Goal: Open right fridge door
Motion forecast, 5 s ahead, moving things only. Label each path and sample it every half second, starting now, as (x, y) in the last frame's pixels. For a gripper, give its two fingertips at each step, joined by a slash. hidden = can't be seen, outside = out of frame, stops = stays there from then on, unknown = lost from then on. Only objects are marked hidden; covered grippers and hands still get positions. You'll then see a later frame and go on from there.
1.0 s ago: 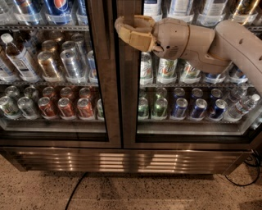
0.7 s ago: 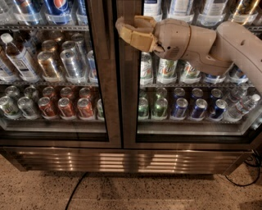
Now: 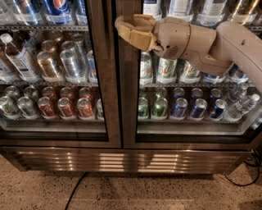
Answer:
robot gripper with yellow fingers: (118, 19)/(117, 24) (118, 19)/(117, 24) (118, 19)/(117, 24) (117, 21)/(121, 51) (117, 21)/(123, 60) (115, 22)/(120, 57) (113, 23)/(113, 43) (114, 28)/(117, 29) (113, 34)/(119, 26) stops

